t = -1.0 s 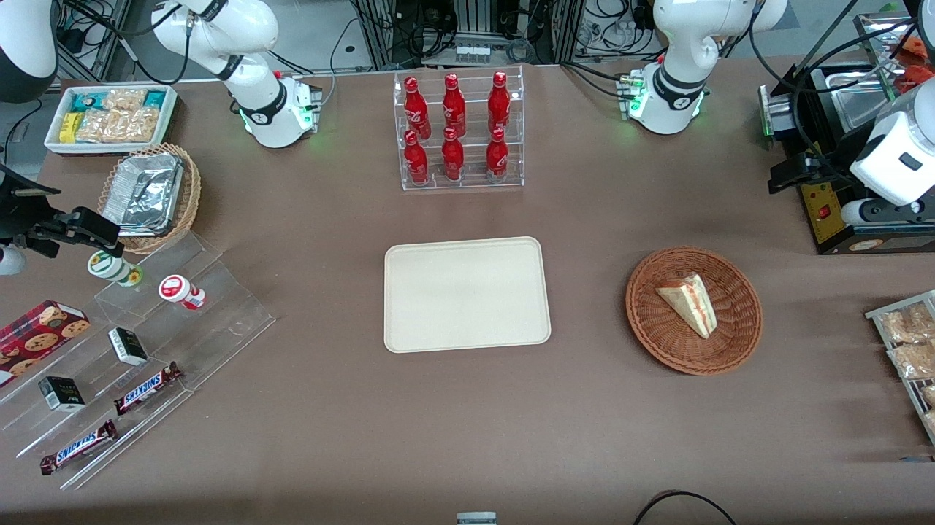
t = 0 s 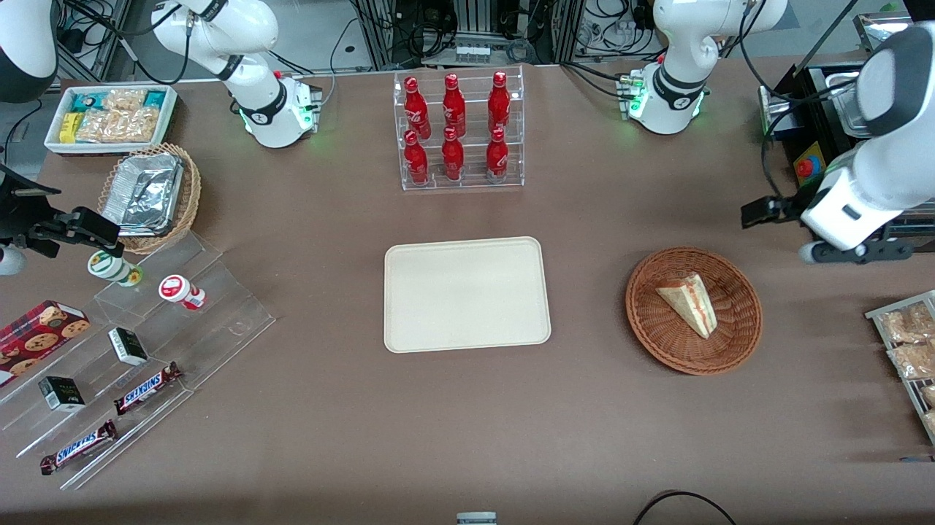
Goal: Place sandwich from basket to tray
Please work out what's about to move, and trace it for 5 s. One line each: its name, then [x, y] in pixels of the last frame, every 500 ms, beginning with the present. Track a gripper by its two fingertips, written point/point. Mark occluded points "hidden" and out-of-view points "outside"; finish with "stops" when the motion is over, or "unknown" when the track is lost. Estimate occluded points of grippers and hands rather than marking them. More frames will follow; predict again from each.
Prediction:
triangular sandwich: [690, 303] [690, 303] [690, 303] [690, 303] [690, 303] [690, 303] [696, 300] [653, 295] [569, 294] [503, 295] [479, 296]
gripper: [744, 225]/[797, 223] [711, 264]/[757, 261] [703, 285]/[739, 265] [682, 301]/[707, 272] [679, 302]/[706, 274] [676, 303]/[699, 278] [693, 290]/[703, 279] [652, 284]/[658, 279] [571, 272]/[579, 270] [500, 269]/[507, 268] [474, 276]/[481, 275]

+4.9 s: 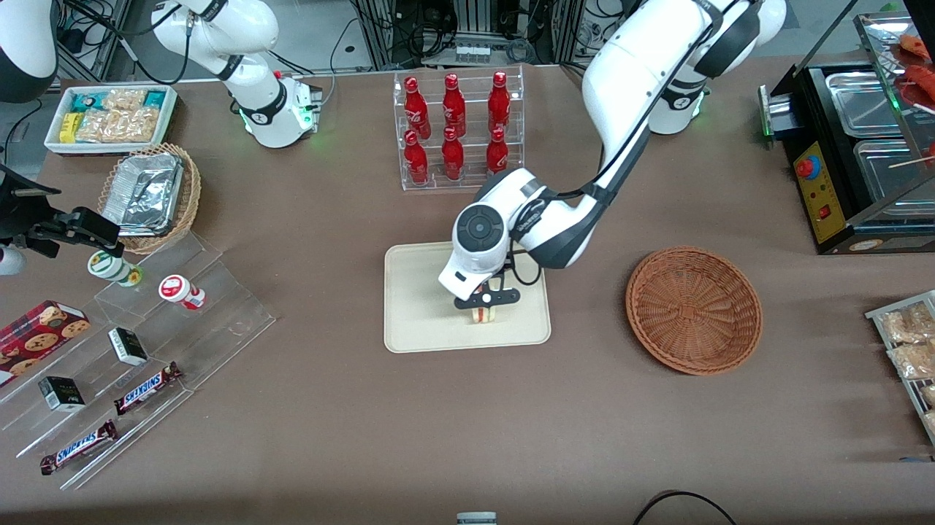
gripper: [478, 275]/[485, 274] [470, 281]/[477, 280] [470, 282]/[477, 280] [463, 283]/[484, 279] [455, 286]/[493, 278] [448, 274]/[489, 266] [495, 264]/[541, 261] [561, 264]/[610, 262] [651, 250]/[703, 252] [706, 229]/[760, 228] [742, 198]/[798, 198]

